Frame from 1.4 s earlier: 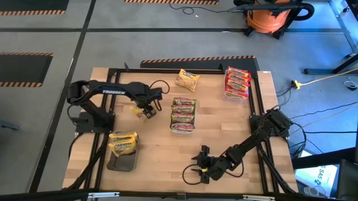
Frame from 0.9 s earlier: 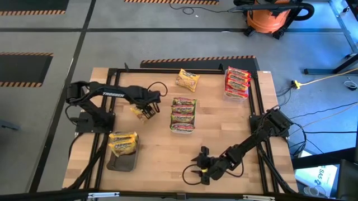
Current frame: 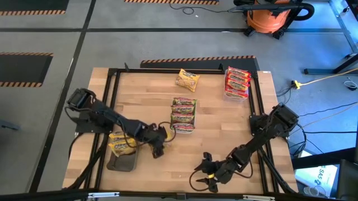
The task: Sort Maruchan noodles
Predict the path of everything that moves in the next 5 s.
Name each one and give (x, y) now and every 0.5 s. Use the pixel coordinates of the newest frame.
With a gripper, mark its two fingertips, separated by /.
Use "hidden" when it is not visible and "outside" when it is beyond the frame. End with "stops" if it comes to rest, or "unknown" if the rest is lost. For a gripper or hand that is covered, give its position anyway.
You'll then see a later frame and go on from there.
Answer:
yellow Maruchan noodle packet: (161, 137) (162, 145) (163, 153) (165, 159) (167, 158) (170, 158) (172, 159) (176, 159) (175, 161) stops
robot's left gripper: (160, 140)/(162, 147) (165, 156)/(165, 163) (159, 164)/(159, 172) (153, 160)/(154, 168) (155, 157)/(156, 165) (159, 156)/(160, 164) (161, 151)/(163, 159) (166, 160)/(168, 169) (167, 163)/(168, 171) stops
robot's right gripper: (196, 181)/(195, 171) (196, 181)/(195, 171) (190, 177)/(190, 167) (182, 179)/(181, 169) (177, 172)/(177, 163) (176, 164)/(177, 155) (184, 182)/(182, 174) (184, 166)/(186, 158) (180, 163)/(183, 157) (174, 166)/(177, 162) (174, 166)/(176, 162)

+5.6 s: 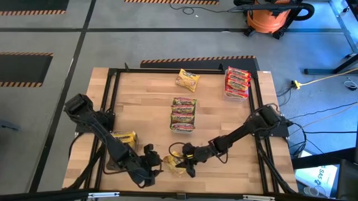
yellow Maruchan noodle packet: (175, 164) (183, 163) (185, 163) (185, 164) (184, 164) (184, 165) (184, 165) (187, 163) (191, 162) stops
robot's left gripper: (163, 162)/(163, 171) (168, 155)/(170, 165) (174, 153)/(176, 164) (176, 154)/(177, 165) (179, 161)/(179, 170) (180, 163)/(180, 169) (178, 162)/(178, 168) (184, 158)/(184, 164) (187, 156)/(187, 162) stops
robot's right gripper: (175, 166)/(175, 162) (183, 165)/(183, 162) (184, 167)/(184, 163) (182, 168)/(182, 164) (180, 168)/(180, 163) (180, 169)/(180, 163) (197, 170)/(197, 159) (199, 165)/(198, 155) (194, 167)/(193, 155) (192, 166)/(191, 154) (189, 163)/(188, 159)

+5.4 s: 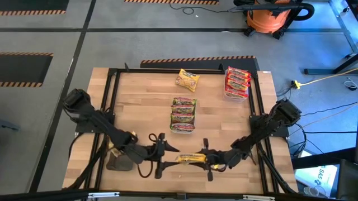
yellow Maruchan noodle packet: (191, 159) (190, 154) (189, 153) (189, 153) (181, 155) (161, 155) (138, 153) (124, 153) (124, 153) stops
robot's left gripper: (180, 153)/(180, 164) (184, 147)/(183, 158) (189, 143)/(189, 153) (189, 149)/(189, 157) (186, 154)/(186, 159) (152, 159)/(152, 164) (123, 153)/(123, 158) (125, 152)/(126, 157) (125, 149)/(126, 156) (124, 141)/(126, 149) (131, 142)/(134, 151)
robot's right gripper: (188, 163)/(188, 158) (188, 157)/(188, 153) (187, 157)/(187, 153) (187, 158)/(187, 153) (190, 166)/(189, 153) (194, 166)/(194, 154) (193, 163)/(194, 151) (193, 163)/(194, 151) (193, 163)/(194, 151) (193, 163)/(194, 151) (196, 146)/(199, 134)

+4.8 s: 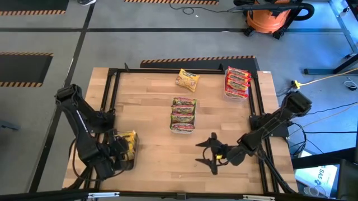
yellow Maruchan noodle packet: (187, 80) (187, 80) (187, 80) (187, 80) (190, 80) (198, 86) (205, 98) (208, 114) (206, 129) (205, 136) (204, 143)
robot's left gripper: (126, 142)/(128, 150) (144, 146)/(146, 154) (158, 133)/(160, 141) (168, 128)/(169, 136) (168, 125)/(170, 132) (168, 128)/(169, 136) (166, 133)/(167, 141) (164, 138)/(165, 146) (160, 149)/(161, 157) (171, 160)/(171, 168) (173, 160)/(174, 167)
robot's right gripper: (195, 160)/(195, 148) (196, 123)/(202, 113) (198, 89)/(204, 82) (196, 75)/(196, 74) (192, 76)/(192, 76) (203, 83)/(203, 83) (211, 92)/(211, 92) (213, 109)/(213, 109) (211, 128)/(211, 128) (209, 135)/(209, 135) (203, 141)/(203, 141)

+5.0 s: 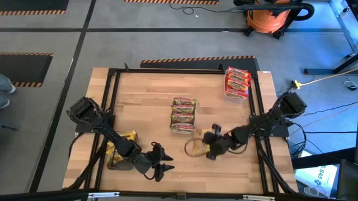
yellow Maruchan noodle packet: (204, 143) (201, 160) (201, 159) (201, 159) (201, 159) (200, 159) (197, 161) (196, 164) (196, 166) stops
robot's left gripper: (173, 160)/(174, 167) (177, 162)/(178, 169) (195, 169)/(196, 178) (195, 168)/(197, 176) (194, 167)/(195, 174) (195, 166)/(196, 174) (186, 173)/(187, 182) (189, 165)/(189, 175) (190, 160)/(191, 170) (192, 163)/(192, 172) (191, 164)/(192, 173)
robot's right gripper: (203, 141)/(203, 141) (201, 160)/(201, 160) (210, 155)/(212, 148) (208, 155)/(210, 148) (201, 162)/(204, 155) (196, 165)/(197, 159) (196, 166)/(196, 162) (194, 170)/(194, 166) stops

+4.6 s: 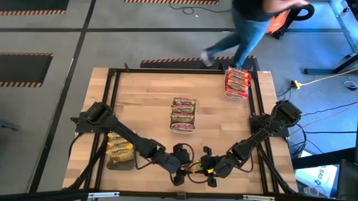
robot's left gripper: (192, 163)/(192, 173) (191, 164)/(192, 173) (192, 166)/(192, 171) (189, 168)/(189, 173) (185, 171)/(186, 176) (187, 171)/(188, 176) (187, 168)/(188, 172) (190, 167)/(190, 172) (190, 166)/(190, 172) (188, 162)/(189, 173) (191, 164)/(190, 175)
robot's right gripper: (194, 171)/(194, 167) (192, 171)/(192, 167) (191, 172)/(190, 166) (199, 174)/(198, 163) (211, 169)/(210, 159) (209, 166)/(209, 156) (205, 171)/(204, 159) (193, 179)/(191, 166) (191, 174)/(191, 169) (192, 173)/(192, 169) (194, 171)/(193, 167)

